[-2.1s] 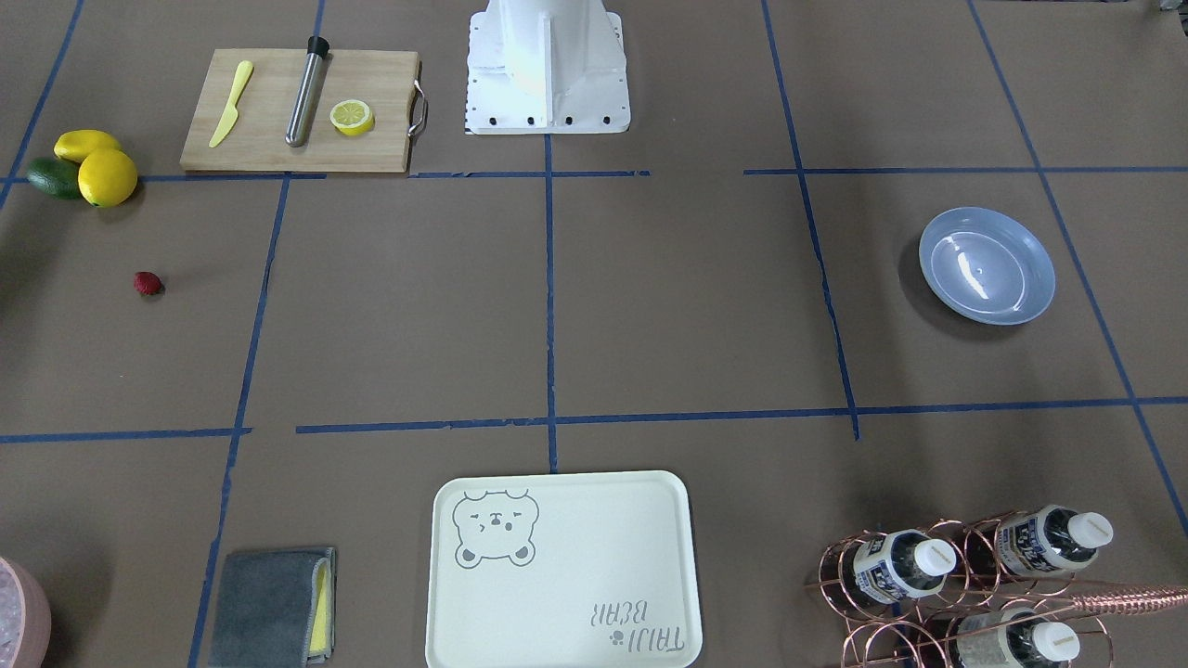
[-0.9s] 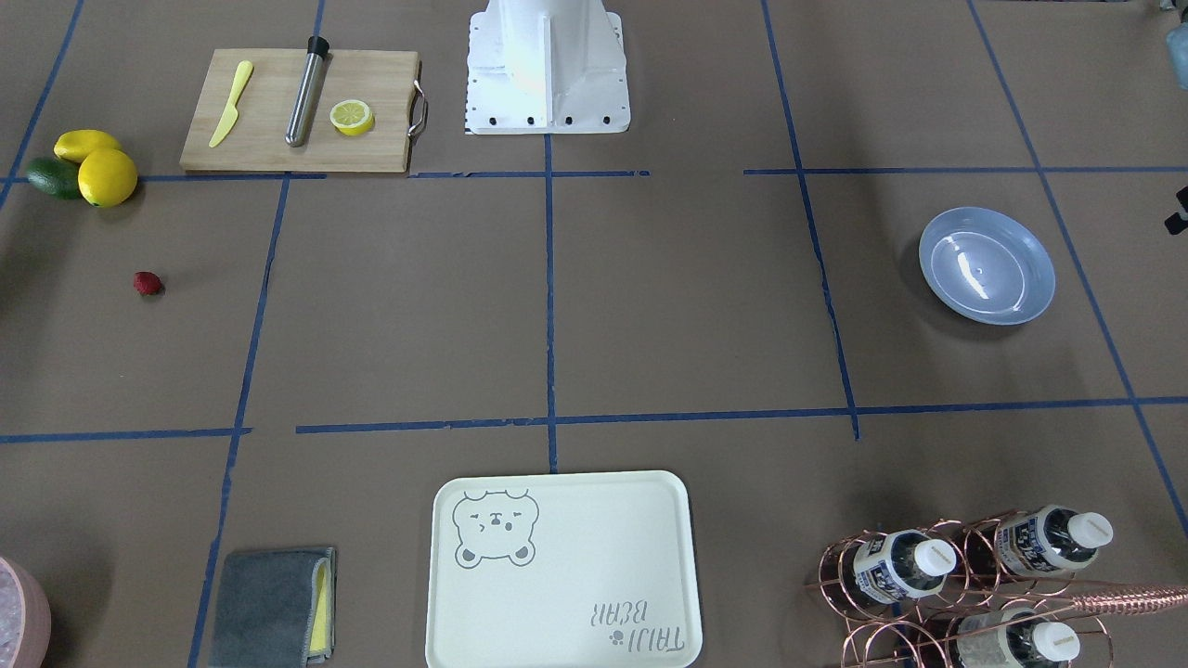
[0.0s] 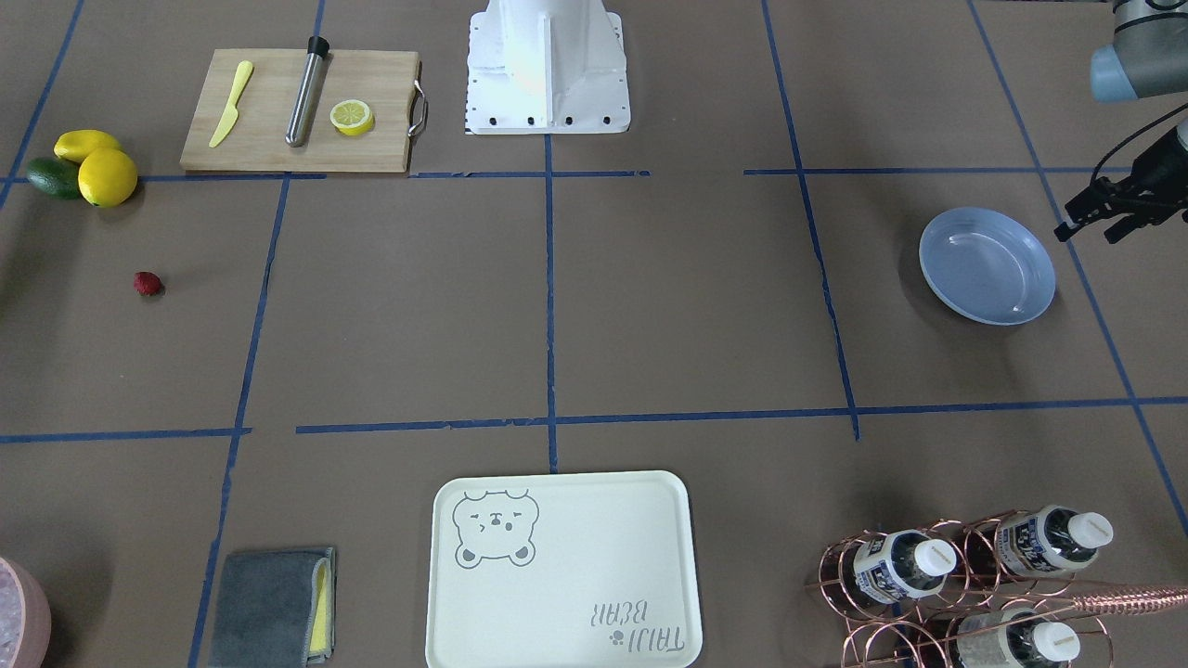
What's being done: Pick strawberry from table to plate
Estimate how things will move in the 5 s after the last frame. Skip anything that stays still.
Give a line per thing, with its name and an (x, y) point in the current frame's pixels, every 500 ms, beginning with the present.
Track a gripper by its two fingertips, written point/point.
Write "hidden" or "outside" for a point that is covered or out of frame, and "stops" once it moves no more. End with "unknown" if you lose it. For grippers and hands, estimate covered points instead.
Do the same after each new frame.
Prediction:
blue plate: (988, 265) (988, 265) (988, 265) (977, 268) (963, 271) (884, 283) (729, 306) (628, 314) (586, 306) (561, 301) (557, 299)
robot's left gripper: (1090, 242)/(1044, 240) (1071, 254)/(1028, 253) (1060, 268)/(1027, 267) (1042, 270)/(1036, 270) (1028, 257)/(1024, 257) (1005, 293)/(1001, 293) (810, 304)/(807, 305) (673, 279)/(670, 280) (632, 280)/(630, 281) (620, 272)/(617, 273) (624, 269)/(611, 273)
robot's right gripper: outside outside outside outside outside outside outside outside (22, 240)/outside (30, 238)/outside (44, 239)/outside

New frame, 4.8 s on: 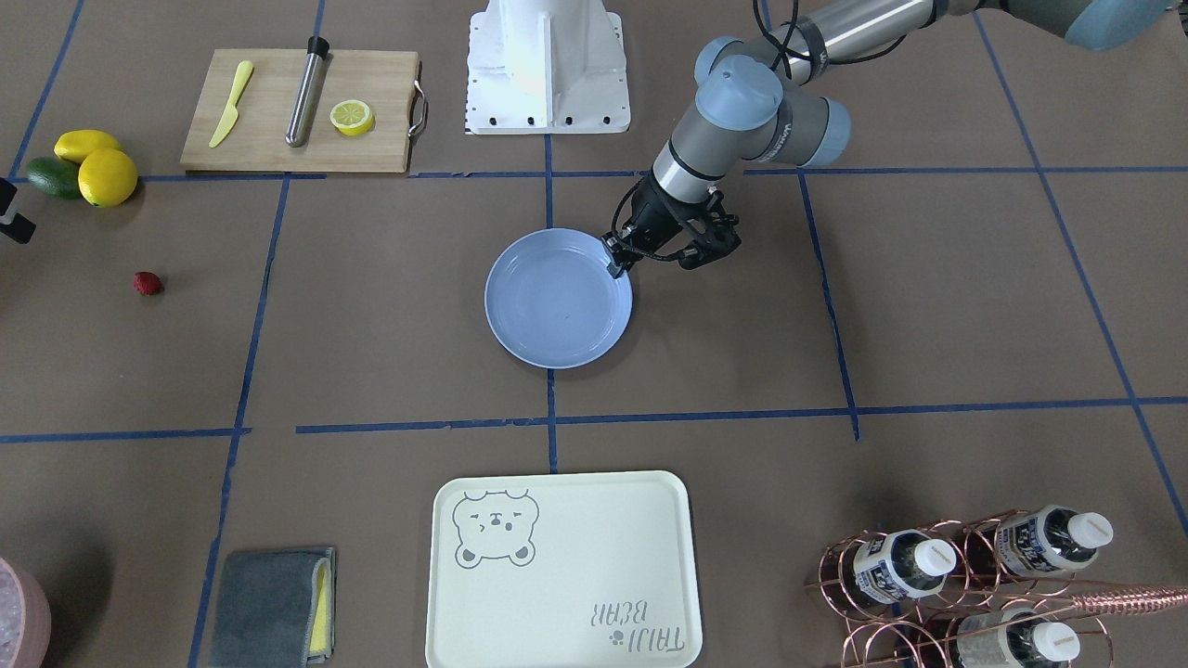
robot's left gripper: (619, 271)/(615, 272) (646, 265)/(611, 276) (702, 261)/(648, 274) (772, 283)/(713, 297) (812, 279)/(751, 291) (814, 278)/(753, 291) (815, 279)/(754, 291) (816, 280)/(755, 293) (830, 282)/(768, 297) (917, 298)/(848, 310) (1059, 312)/(978, 319)
robot's right gripper: (35, 238)/outside (80, 247)/(1, 250) (132, 255)/(58, 258) (147, 279)/(77, 283) (170, 281)/(103, 285) (180, 284)/(117, 289) (178, 289)/(124, 293) (167, 295)/(146, 297) (173, 286)/(151, 289) (234, 288)/(212, 292) (409, 272)/(386, 275)

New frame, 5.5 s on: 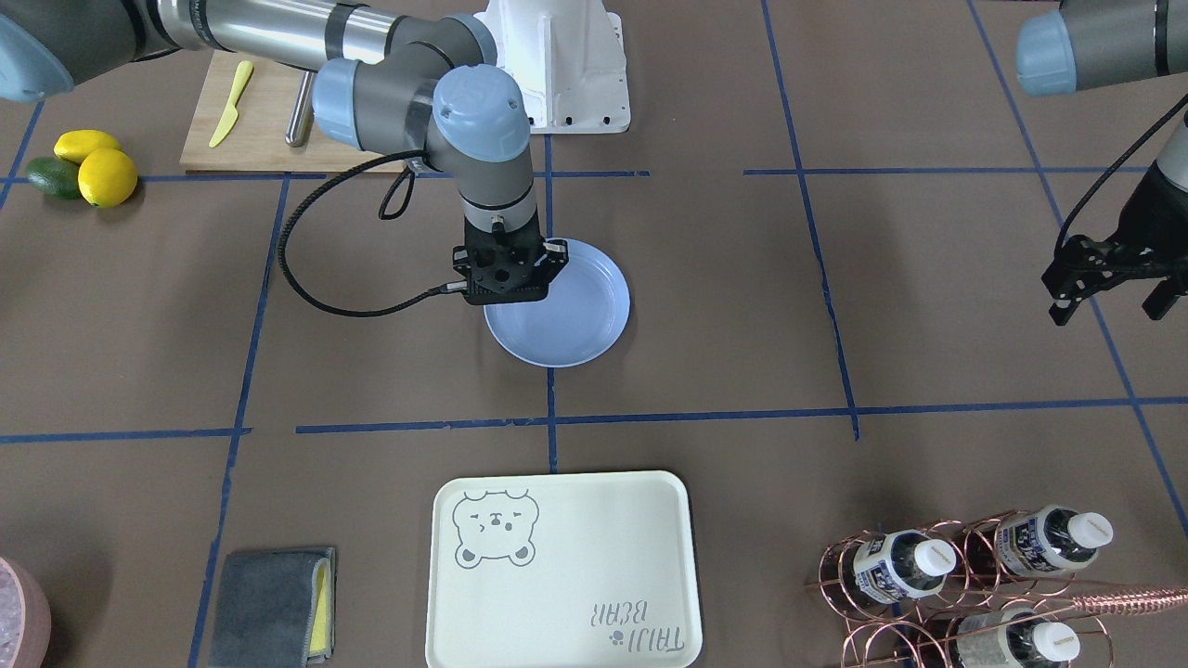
robot's left gripper: (1146, 315)/(1058, 319) (1152, 316)/(1064, 320) (1153, 318)/(1065, 322) (1156, 318)/(1068, 323) outside/(1102, 326) outside outside outside outside stops
robot's right gripper: (527, 297)/(507, 298) (560, 310)/(541, 312) (570, 312)/(550, 313) (587, 309)/(538, 310) (501, 296)/(421, 299) (199, 305)/(100, 320) outside outside outside outside outside

